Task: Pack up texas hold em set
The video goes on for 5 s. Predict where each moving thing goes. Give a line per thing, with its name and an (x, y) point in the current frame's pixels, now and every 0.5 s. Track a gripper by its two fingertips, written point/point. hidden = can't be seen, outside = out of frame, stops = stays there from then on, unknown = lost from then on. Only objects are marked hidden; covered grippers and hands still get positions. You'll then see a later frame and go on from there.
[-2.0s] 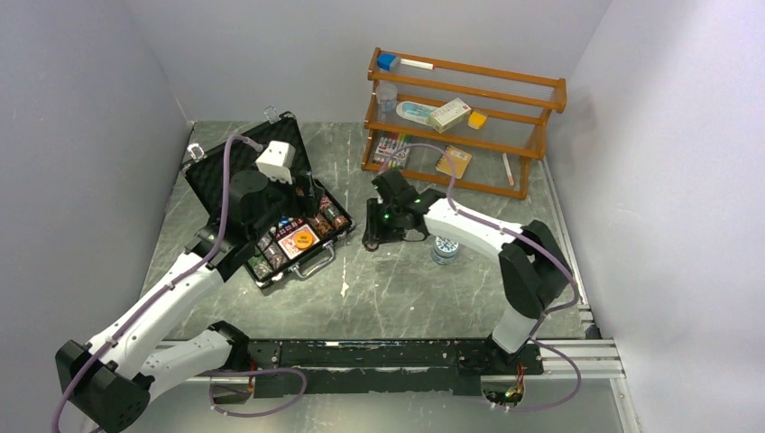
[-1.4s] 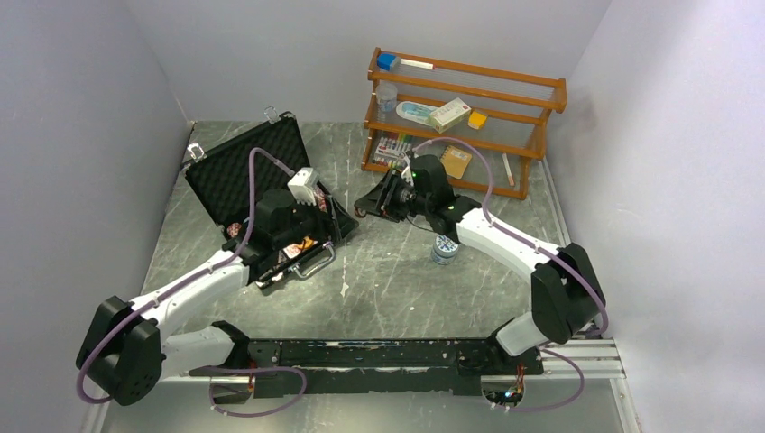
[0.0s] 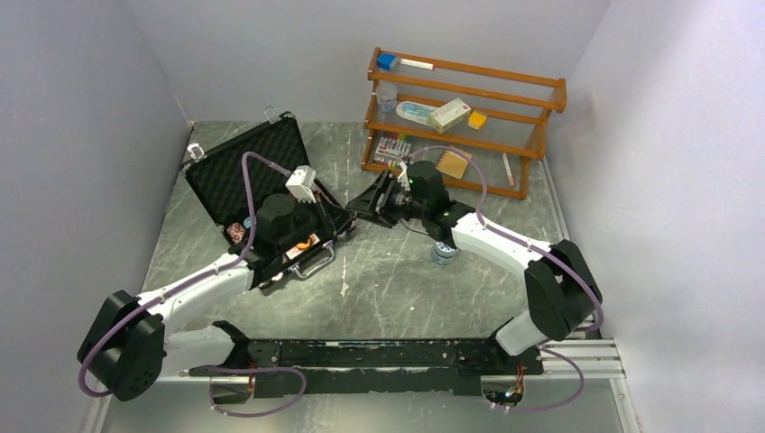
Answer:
brown poker chip: (351, 215) (342, 205) (325, 225) stops
robot's left gripper: (352, 213)/(352, 213) (343, 202)/(344, 202) (333, 225)/(334, 225) (333, 226)/(333, 226) (333, 224)/(333, 224) (336, 223)/(337, 223) (332, 229)/(332, 230) (326, 228)/(333, 233) (318, 203)/(337, 215) (284, 154)/(317, 166) (234, 136)/(270, 138)
robot's right gripper: (348, 205)/(359, 214) (376, 190)/(392, 202) (395, 208)/(410, 220) (395, 208)/(410, 220) (395, 208)/(409, 221) (396, 210)/(410, 222) (395, 210)/(410, 222) (395, 210)/(410, 222) (396, 211)/(410, 223) (390, 214)/(406, 222) (340, 231)/(345, 231)

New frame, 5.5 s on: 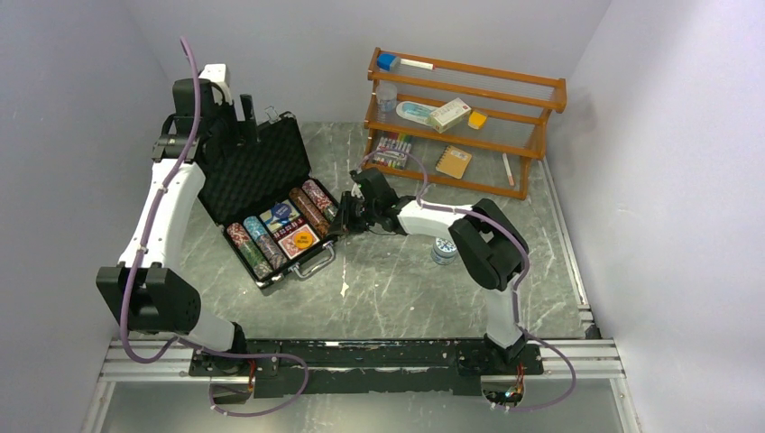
black poker case: (270, 201) (270, 201) (270, 201) (271, 202) (276, 208) (286, 228) stops
robot's left gripper: (219, 131)/(255, 129) (217, 133)/(253, 130) (221, 145)/(254, 140) (225, 145)/(255, 142) (251, 159)/(270, 158) (289, 211)/(301, 208) (291, 222)/(303, 219) (294, 234)/(299, 233) (295, 233)/(299, 233) (293, 233)/(298, 232) (269, 242)/(279, 237)
robot's right gripper: (329, 230)/(333, 231) (328, 232)/(332, 232) (328, 214)/(344, 217) (333, 220)/(348, 222) (340, 214)/(355, 216) (350, 221)/(365, 224) (347, 237)/(359, 237) (348, 235)/(353, 235) (352, 239)/(353, 240) (348, 237)/(348, 237) (303, 266)/(310, 264)

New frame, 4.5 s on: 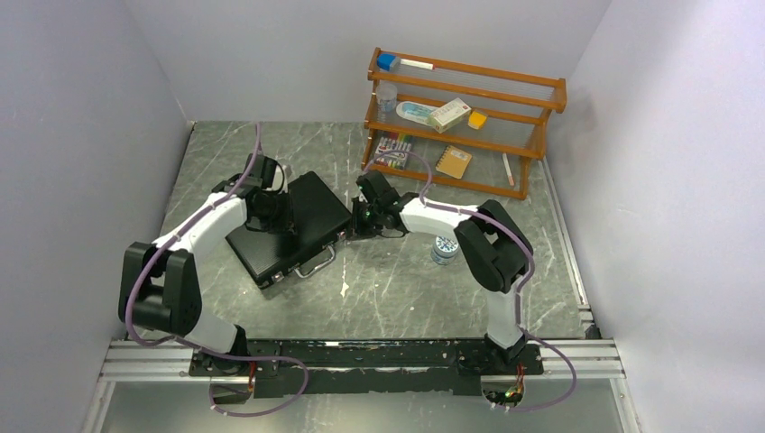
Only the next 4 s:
robot's left gripper: (292, 233)/(297, 232) (268, 246)/(278, 241) (268, 254)/(272, 252) (268, 253)/(271, 251) (266, 252)/(268, 250) (262, 239)/(266, 237) (222, 199)/(244, 191) (164, 220)/(199, 208) unknown
robot's right gripper: (347, 237)/(348, 237) (299, 268)/(305, 266) (283, 270)/(290, 268) (282, 275)/(284, 274) (284, 276)/(284, 276) (295, 276)/(296, 276) (344, 220)/(367, 213) (427, 199)/(467, 202) unknown

